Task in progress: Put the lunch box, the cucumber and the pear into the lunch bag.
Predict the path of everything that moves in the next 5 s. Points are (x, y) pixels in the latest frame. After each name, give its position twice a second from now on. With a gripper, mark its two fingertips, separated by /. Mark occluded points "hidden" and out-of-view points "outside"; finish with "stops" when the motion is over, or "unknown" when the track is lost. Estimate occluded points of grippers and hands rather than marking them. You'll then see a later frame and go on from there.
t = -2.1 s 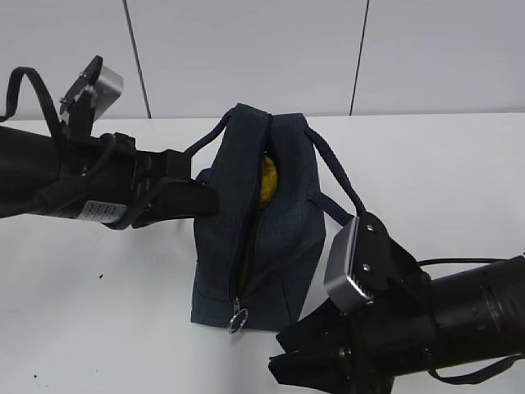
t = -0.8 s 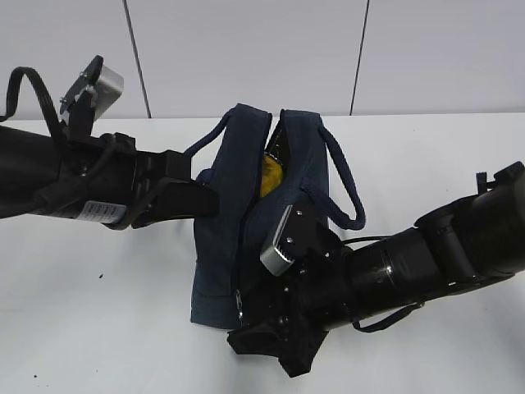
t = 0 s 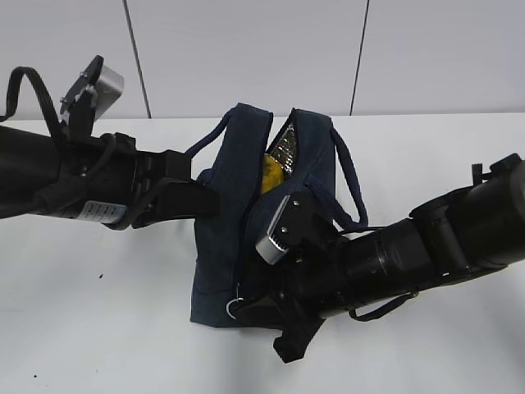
dark blue lunch bag: (262, 217) (261, 217) (261, 217) (261, 216) (259, 215) (256, 215) (255, 216) (256, 216) (257, 216) (257, 223) (253, 227)
robot's left gripper: (219, 205)/(220, 204) (219, 205)/(220, 204) (219, 205)/(220, 204) (207, 217)/(227, 212) (206, 228)/(227, 226) (211, 223)/(215, 223) (214, 230)/(214, 230) (215, 238)/(215, 238) (215, 244)/(215, 244) (216, 260)/(217, 260) (199, 257)/(213, 251)
robot's right gripper: (237, 318)/(239, 313) (240, 327)/(241, 327) (246, 307)/(247, 307) (250, 267)/(250, 267) (241, 222)/(241, 221) (239, 194)/(239, 194) (246, 159)/(246, 159) (257, 102)/(258, 102) (277, 80)/(277, 80) (269, 92)/(269, 92) (265, 100)/(265, 100)

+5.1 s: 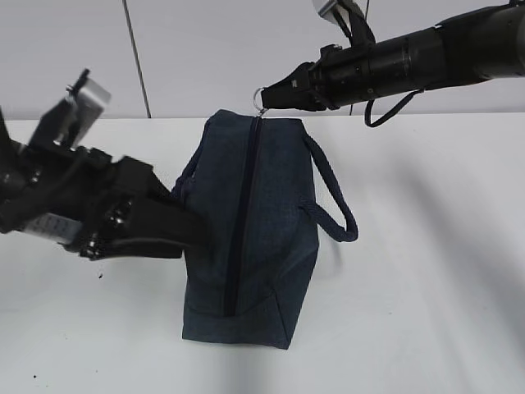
dark blue lunch bag: (253, 227) (249, 227) (249, 227) (249, 228) (247, 229) (245, 224) (239, 212) (235, 213) (231, 214) (228, 215) (224, 214)
robot's left gripper: (192, 247)/(209, 237) (149, 101)/(168, 79) (196, 96)/(216, 80) (220, 129)/(234, 125) (228, 133)/(229, 132) (228, 126)/(230, 126) (238, 100)/(239, 99) (239, 97)/(240, 96) (239, 118)/(244, 116) (212, 106)/(231, 106) (120, 62)/(143, 71)
robot's right gripper: (265, 100)/(265, 100) (265, 101)/(265, 101) (264, 101)/(264, 101) (262, 102)/(262, 102) (262, 102)/(262, 102) (269, 90)/(270, 90) (277, 115)/(277, 115) (277, 115)/(280, 115) (301, 94)/(314, 92) (367, 58)/(385, 52) (451, 39)/(475, 31)

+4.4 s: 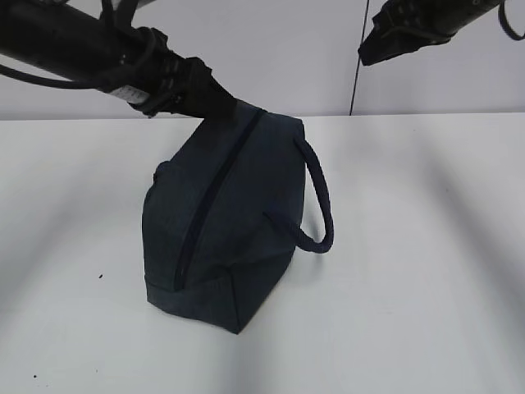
robot's left gripper: (217, 111)/(236, 110) (134, 66)/(156, 75) (45, 52)/(75, 57) outside outside outside stops
robot's right gripper: (358, 61)/(376, 56) (441, 40)/(465, 33) outside outside stops

